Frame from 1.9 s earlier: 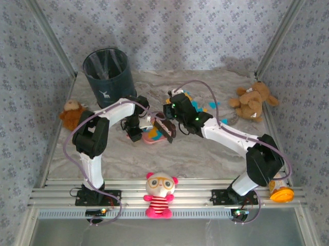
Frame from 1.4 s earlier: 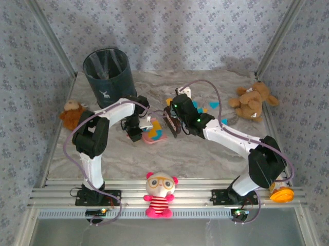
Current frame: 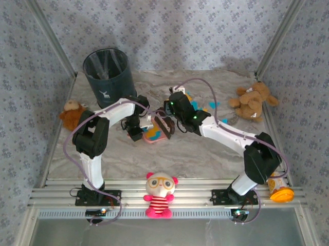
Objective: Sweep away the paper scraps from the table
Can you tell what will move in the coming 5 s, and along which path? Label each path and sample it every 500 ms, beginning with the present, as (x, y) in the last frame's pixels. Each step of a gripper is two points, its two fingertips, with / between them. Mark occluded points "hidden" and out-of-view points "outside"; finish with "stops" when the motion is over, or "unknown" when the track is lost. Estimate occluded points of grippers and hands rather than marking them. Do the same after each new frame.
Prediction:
pink dustpan: (152, 131) (153, 127) (156, 111) (154, 94) (152, 76) (137, 60) (120, 49) (116, 44) (118, 47) stops
brown hand brush: (165, 122) (180, 119) (195, 120) (197, 121) (198, 122) stops
orange paper scrap: (151, 132) (153, 128) (155, 113) (153, 97) (150, 81) (136, 63) (119, 51) (114, 46) (115, 49) (116, 52) hidden
orange paper scrap: (155, 126) (155, 122) (157, 106) (154, 89) (151, 72) (135, 56) (118, 46) (113, 43) (114, 48) hidden hidden
blue paper scrap: (155, 135) (157, 132) (160, 116) (158, 99) (155, 83) (142, 64) (125, 50) (119, 43) (119, 44) (116, 48) (115, 49)
robot's left gripper: (133, 137)/(135, 140) (135, 135)/(137, 138) (139, 124)/(141, 127) (142, 109)/(146, 111) (138, 96)/(142, 98) (130, 83)/(134, 83) (123, 73)/(127, 72) (122, 66)/(124, 63) (125, 64)/(127, 61) (127, 64)/(128, 60) (127, 62)/(126, 57)
robot's right gripper: (167, 103)/(171, 103) (183, 102)/(187, 102) (199, 103)/(204, 104) (203, 104)/(207, 105) (204, 104)/(208, 105) stops

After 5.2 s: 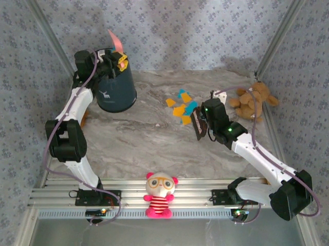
pink dustpan: (118, 47) (114, 46) (112, 45) (108, 42) (118, 59) (141, 88) (157, 113) (159, 125) (158, 128) stops
brown hand brush: (200, 122) (200, 122) (200, 122) (200, 123) (199, 123) (201, 123) (214, 122) (233, 126) (234, 125) (227, 120) (214, 115)
large blue paper scrap: hidden hidden hidden hidden hidden hidden hidden (222, 125) (222, 125) (218, 123) (207, 121)
robot's left gripper: (127, 61)/(126, 57) (125, 59)/(123, 55) (124, 58)/(122, 54) (116, 60)/(117, 56) (121, 83)/(124, 81) (132, 107)/(136, 108) (140, 126)/(143, 129) (141, 135)/(143, 138) (140, 136)/(143, 139) stops
robot's right gripper: (206, 104)/(210, 105) (206, 104)/(210, 105) (206, 104)/(211, 105) (206, 105)/(211, 106) (205, 106)/(209, 107) (207, 106)/(211, 107) (218, 104)/(223, 106) (240, 107)/(245, 109) (242, 111)/(246, 112) (231, 101)/(236, 103) (213, 97)/(217, 97)

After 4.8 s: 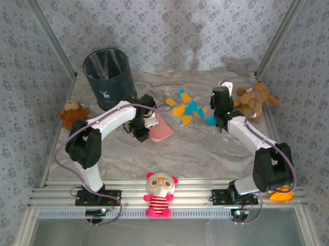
pink dustpan: (158, 129) (157, 129) (157, 132) (158, 137) (159, 136) (160, 134) (161, 133) (161, 134) (159, 136) stops
brown hand brush: (220, 115) (207, 114) (201, 118) (208, 118) (200, 115) (190, 118) (184, 122) (183, 124) (186, 124) (182, 126) (175, 127)
large blue paper scrap: (212, 121) (200, 121) (187, 125) (187, 125) (186, 126) (181, 129) (176, 132) (174, 134) (171, 137) (168, 137) (166, 136)
orange paper scrap: (186, 119) (186, 119) (176, 119) (176, 119) (176, 120) (174, 121) (170, 122) hidden hidden hidden hidden
orange paper scrap: (178, 111) (177, 111) (174, 109) (174, 109) (173, 109) (169, 108) (168, 108) (168, 108) (165, 108) stops
blue paper scrap: (191, 107) (188, 107) (184, 111) (185, 111) (183, 111) (174, 111) (171, 112) stops
robot's left gripper: (140, 137)/(142, 140) (139, 137)/(142, 140) (138, 140)/(141, 143) (140, 144)/(142, 147) (141, 142)/(143, 145) (143, 141)/(145, 144) (144, 141)/(146, 143) (143, 142)/(145, 145) (141, 144)/(143, 147) stops
robot's right gripper: (220, 97)/(224, 98) (203, 99)/(207, 98) (198, 102)/(202, 101) (208, 101)/(212, 101) (196, 99)/(200, 99) (188, 102)/(193, 101) (183, 105)/(187, 104) (184, 106)/(188, 105) (189, 106)/(193, 106) (181, 110)/(185, 110) (177, 109)/(181, 109)

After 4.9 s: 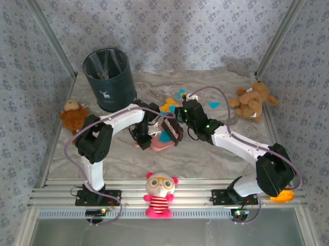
pink dustpan: (158, 138) (159, 133) (153, 117) (145, 110) (139, 108) (139, 110) (140, 112) (145, 119) (151, 128) (156, 135) (159, 136)
brown hand brush: (174, 129) (178, 121) (184, 121) (169, 121) (151, 121) (148, 122) (160, 124) (173, 123) (185, 122) (197, 122) (204, 125)
large blue paper scrap: (166, 137) (166, 132) (158, 115) (147, 112) (139, 114) (138, 115) (140, 118) (145, 125) (149, 132) (154, 139) (159, 140)
orange paper scrap: hidden hidden (143, 127) (140, 126) (137, 126) hidden hidden hidden hidden (185, 131) (185, 131)
robot's left gripper: (141, 146)/(143, 149) (142, 143)/(145, 146) (136, 131)/(140, 133) (127, 126)/(131, 128) (124, 128)/(128, 130) (124, 129)/(128, 131) (125, 130)/(129, 132) (132, 136)/(135, 139) (136, 141)/(139, 143) (137, 145)/(139, 148) (141, 143)/(143, 146)
robot's right gripper: (177, 109)/(181, 109) (184, 105)/(188, 105) (197, 103)/(201, 104) (175, 102)/(178, 103) (158, 99)/(160, 101) (158, 103)/(161, 105) (172, 107)/(175, 109) (192, 108)/(196, 110) (197, 109)/(201, 110) (209, 106)/(213, 107) (216, 110)/(221, 111)

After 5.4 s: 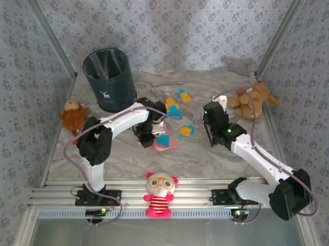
brown hand brush: (210, 128) (201, 128) (191, 129) (184, 129) (184, 129) (186, 129) (186, 125) (207, 113) (219, 103) (222, 100) (217, 102)
large blue paper scrap: (163, 141) (168, 140) (171, 139) (167, 141) (164, 142) stops
orange paper scrap: (185, 131) (181, 132) (177, 133) (172, 134) (170, 135) stops
robot's right gripper: (212, 110)/(216, 111) (202, 110)/(207, 110) (193, 110)/(197, 110) (187, 111)/(192, 112) (194, 109)/(198, 110) (188, 110)/(193, 110) (191, 107)/(196, 108) (217, 93)/(222, 94) (220, 80)/(225, 80) (217, 77)/(221, 76) (209, 85)/(213, 84)

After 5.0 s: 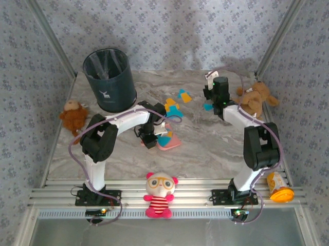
pink dustpan: (164, 137) (166, 137) (167, 136) (169, 135) (170, 135) (170, 136) (173, 129) (173, 116) (161, 95) (145, 71) (133, 64)
brown hand brush: (217, 102) (205, 112) (195, 120) (190, 126) (186, 129) (192, 127) (201, 126) (203, 128) (201, 130) stops
large blue paper scrap: (163, 140) (164, 140) (166, 139) (167, 138) (167, 138) (168, 139) (169, 133) (168, 121) (158, 101) (143, 77) (132, 70)
small blue paper scrap: (208, 107) (196, 114) (187, 124) (182, 131) (179, 134) (179, 135) (181, 128) (181, 112) (166, 88) (147, 63) (133, 58)
orange paper scrap: (168, 134) (169, 133) (171, 132) (172, 132) (172, 133) (173, 133) (174, 126) (173, 111) (158, 91) (140, 68) (126, 63)
robot's left gripper: (147, 144)/(149, 147) (148, 144)/(150, 147) (149, 143)/(152, 146) (151, 142)/(153, 145) (152, 143)/(154, 146) (152, 143)/(154, 146) (153, 140)/(156, 143) (156, 130)/(159, 133) (149, 115)/(152, 116) (140, 93)/(143, 94) (131, 85)/(134, 84)
robot's right gripper: (209, 85)/(213, 84) (196, 98)/(200, 96) (190, 108)/(194, 106) (185, 113)/(190, 112) (185, 114)/(190, 113) (192, 110)/(196, 109) (203, 110)/(208, 110) (205, 112)/(210, 112) (203, 114)/(208, 114) stops

